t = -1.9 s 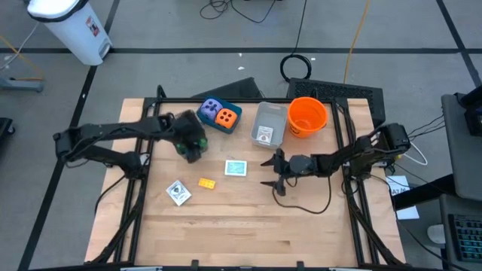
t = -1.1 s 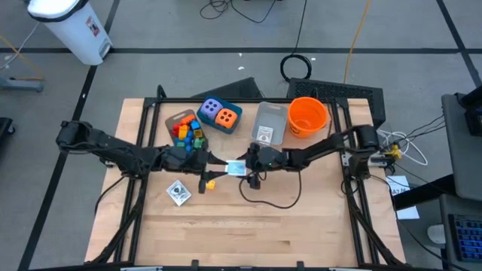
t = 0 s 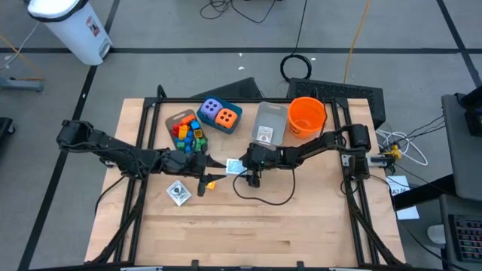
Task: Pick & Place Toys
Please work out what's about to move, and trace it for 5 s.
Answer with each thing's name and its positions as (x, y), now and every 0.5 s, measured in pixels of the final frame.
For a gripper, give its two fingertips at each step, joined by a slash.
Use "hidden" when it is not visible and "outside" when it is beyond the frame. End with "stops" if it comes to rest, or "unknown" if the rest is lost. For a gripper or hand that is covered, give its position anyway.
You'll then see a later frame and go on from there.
light blue card box: (236, 167) (236, 166) (236, 166) (236, 165) (236, 165) (236, 164) (236, 164) (234, 164) (233, 163) (241, 142) (263, 123)
robot's right gripper: (239, 175)/(240, 160) (238, 175)/(239, 159) (236, 174)/(236, 158) (237, 175)/(237, 158) (239, 173)/(239, 156) (240, 171)/(242, 154) (242, 172)/(243, 155) (243, 173)/(243, 160) (239, 172)/(240, 158) (245, 152)/(249, 138) (267, 134)/(274, 121)

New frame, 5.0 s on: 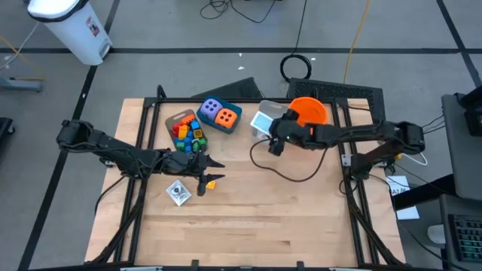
light blue card box: (263, 123) (269, 121) (271, 121) stops
robot's left gripper: (225, 167)/(225, 175) (225, 165)/(225, 174) (225, 165)/(225, 174) (225, 165)/(225, 174) (225, 165)/(225, 174) (225, 165)/(225, 174) (225, 165)/(225, 174) (224, 169)/(224, 177) (214, 175)/(215, 183) (185, 181)/(189, 187) (177, 193)/(183, 198)
robot's right gripper: (267, 134)/(274, 121) (272, 133)/(279, 120) (273, 132)/(280, 119) (273, 131)/(279, 118) (271, 130)/(278, 117) (271, 129)/(278, 116) (269, 130)/(278, 114) (263, 134)/(272, 118) (255, 172)/(256, 152) (257, 188)/(255, 167) (260, 189)/(258, 169)

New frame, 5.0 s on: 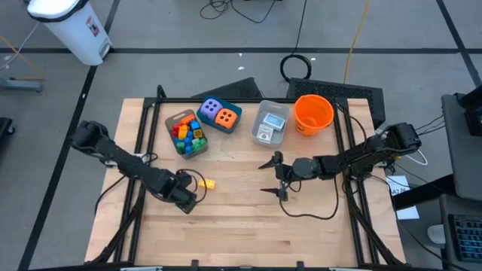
robot's left gripper: (177, 193)/(183, 198) (171, 190)/(177, 195) (184, 199)/(190, 204) (209, 209)/(212, 216) (217, 205)/(217, 214) (209, 197)/(205, 204) (218, 200)/(214, 209) (218, 198)/(214, 209) (213, 192)/(206, 210) (209, 192)/(199, 210) (208, 194)/(197, 211)

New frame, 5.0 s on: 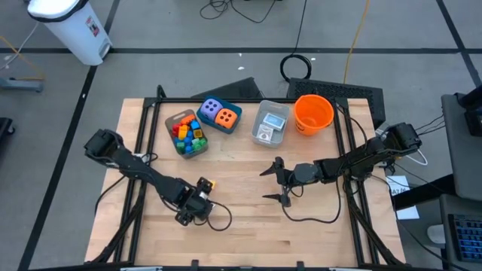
white playing card box: hidden hidden hidden hidden hidden (226, 179) (240, 170) (251, 167) stops
robot's left gripper: (208, 194)/(197, 211) (208, 195)/(197, 211) (206, 194)/(197, 212) (205, 193)/(199, 211) (210, 195)/(205, 210) (225, 167)/(224, 183) (242, 157)/(241, 173) (251, 156)/(250, 172) (254, 157)/(252, 174) (254, 157)/(252, 173) (256, 157)/(255, 176)
robot's right gripper: (262, 196)/(260, 176) (262, 196)/(260, 176) (262, 196)/(260, 176) (262, 196)/(260, 176) (261, 195)/(260, 176) (255, 178)/(258, 165) (254, 175)/(256, 162) (254, 173)/(256, 161) (254, 171)/(256, 164) stops

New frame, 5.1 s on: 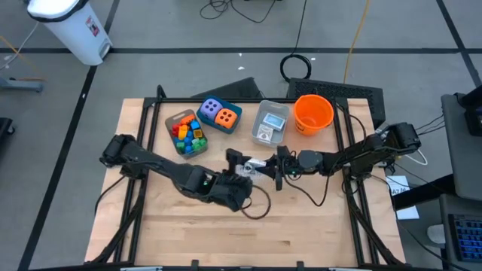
white playing card box: (253, 169) (260, 136) (265, 118) hidden hidden hidden (273, 118) stops
robot's left gripper: (253, 156)/(252, 175) (212, 149)/(217, 168) (208, 155)/(213, 173) (212, 163)/(217, 180) (214, 165)/(218, 181) (215, 165)/(219, 181) (210, 167)/(213, 183) (209, 169)/(207, 185) (211, 173)/(208, 188) (210, 177)/(207, 191) (202, 176)/(200, 183)
robot's right gripper: (255, 168)/(255, 165) (260, 141)/(261, 139) (269, 120)/(271, 118) (273, 115)/(275, 113) (274, 117)/(277, 114) (273, 111)/(278, 104) (261, 140)/(264, 130) (263, 171)/(264, 161) (268, 181)/(267, 170) stops

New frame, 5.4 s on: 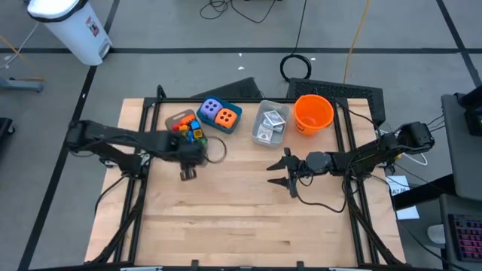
robot's left gripper: (192, 154)/(193, 162) (183, 132)/(186, 139) (188, 135)/(190, 143) (187, 140)/(189, 146) (195, 132)/(196, 137) (193, 148)/(193, 150) (187, 153)/(187, 155) (188, 157)/(188, 159) stops
robot's right gripper: (267, 180)/(266, 170) (267, 178)/(266, 168) (267, 179)/(267, 169) (267, 179)/(267, 169) (270, 176)/(269, 166) (296, 168)/(294, 156) (305, 168)/(303, 156) (302, 171)/(300, 160) stops

